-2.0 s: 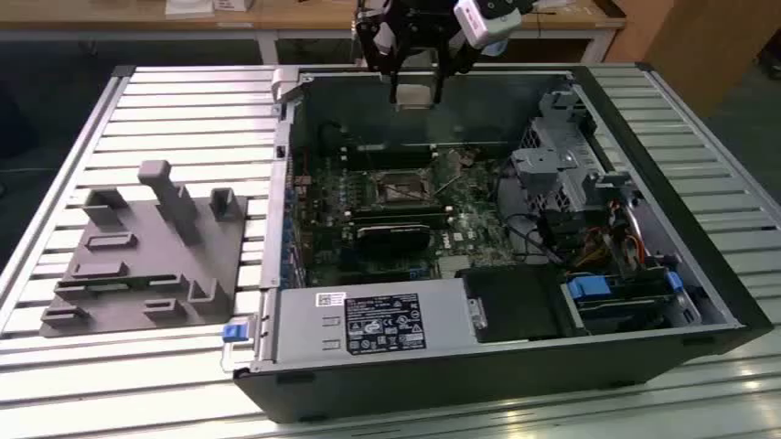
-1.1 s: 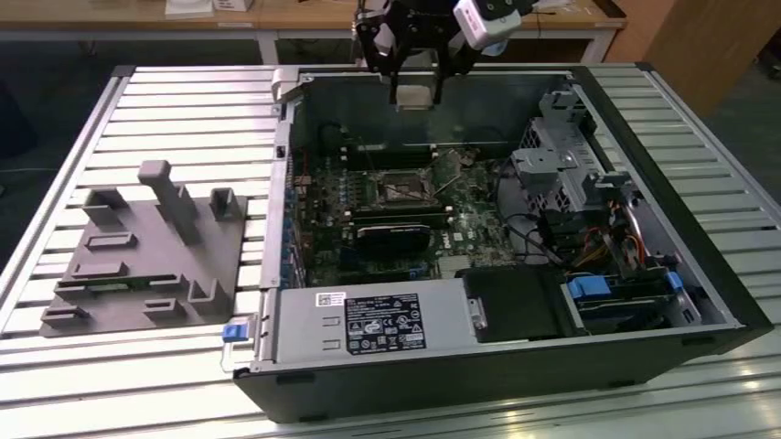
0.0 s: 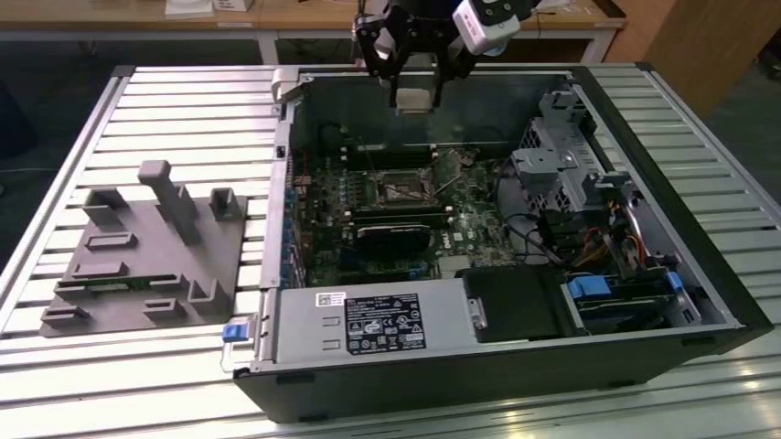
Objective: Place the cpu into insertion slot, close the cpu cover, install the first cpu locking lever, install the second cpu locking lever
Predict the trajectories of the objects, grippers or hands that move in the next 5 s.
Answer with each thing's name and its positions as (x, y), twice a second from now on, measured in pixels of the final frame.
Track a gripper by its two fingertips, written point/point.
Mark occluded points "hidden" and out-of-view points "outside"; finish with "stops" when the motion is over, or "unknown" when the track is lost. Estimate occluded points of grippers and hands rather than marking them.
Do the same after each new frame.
silver square CPU: (414, 100) (414, 102) (414, 104) (414, 106) (414, 110) (414, 114) (414, 117) (414, 120) (415, 124) (415, 127) (416, 130)
gripper: (430, 117)/(395, 117) (430, 118)/(395, 119) (430, 120)/(395, 121) (429, 122)/(395, 123) (429, 125)/(395, 126) (429, 129)/(395, 130) (429, 132)/(395, 133) (429, 135)/(396, 136) (430, 138)/(397, 139) stops

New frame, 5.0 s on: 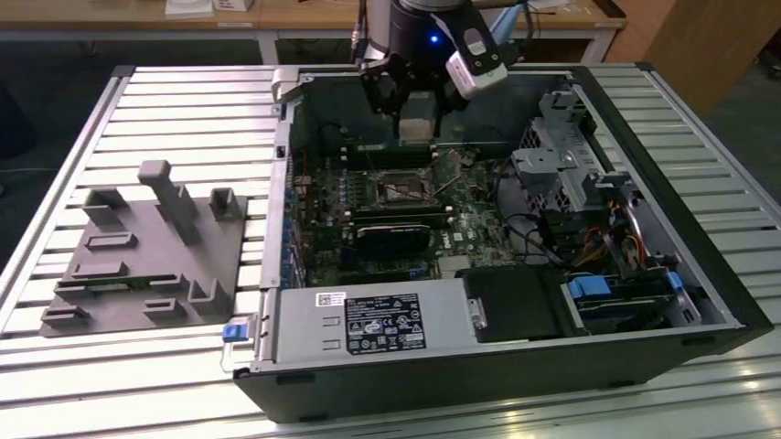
silver square CPU: (416, 130) (416, 134) (416, 138) (417, 141) (417, 145) (417, 149) (417, 151) (417, 153) stops
gripper: (431, 144)/(398, 145) (431, 146)/(399, 148) (431, 149)/(399, 151) (432, 152)/(400, 154) (432, 155)/(400, 157) (432, 158)/(401, 161) (432, 161)/(401, 163) (433, 164)/(401, 164) (433, 167)/(402, 165) stops

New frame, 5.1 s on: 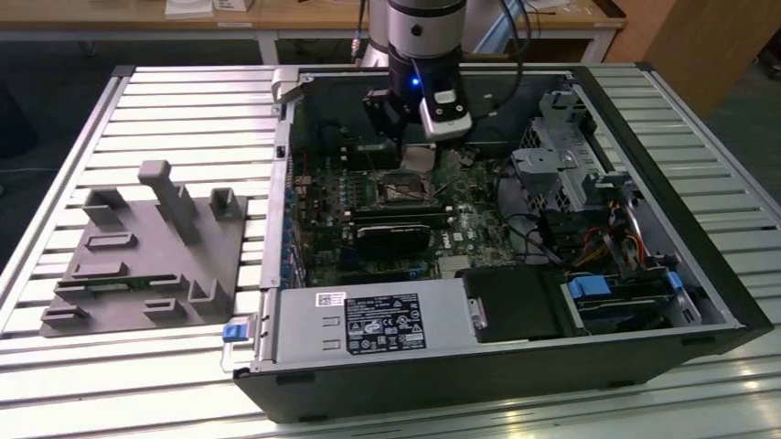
gripper: (434, 173)/(404, 167) (435, 176)/(405, 168) (435, 178)/(406, 168) (435, 180)/(407, 169) (434, 183)/(409, 170) (434, 185)/(410, 170) (433, 188)/(411, 171) (432, 190)/(412, 172) (431, 192)/(413, 173) stops

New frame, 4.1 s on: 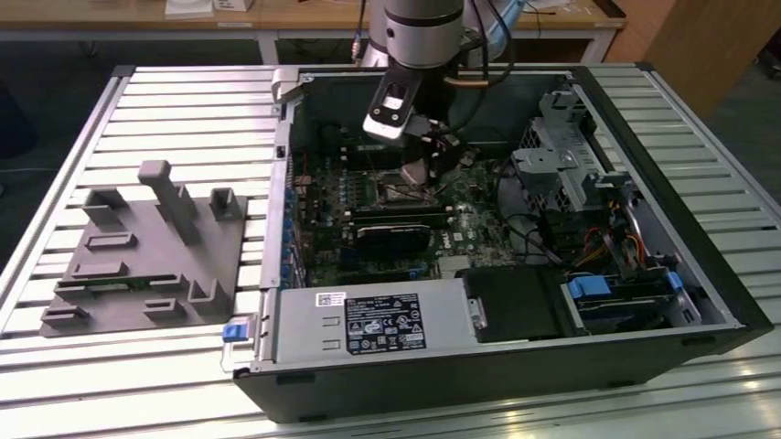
gripper: (431, 193)/(413, 173) (429, 195)/(414, 175) (428, 197)/(415, 176) (426, 199)/(416, 178) (424, 198)/(415, 176) (422, 197)/(414, 174) (421, 198)/(414, 175) (419, 196)/(412, 173) stops

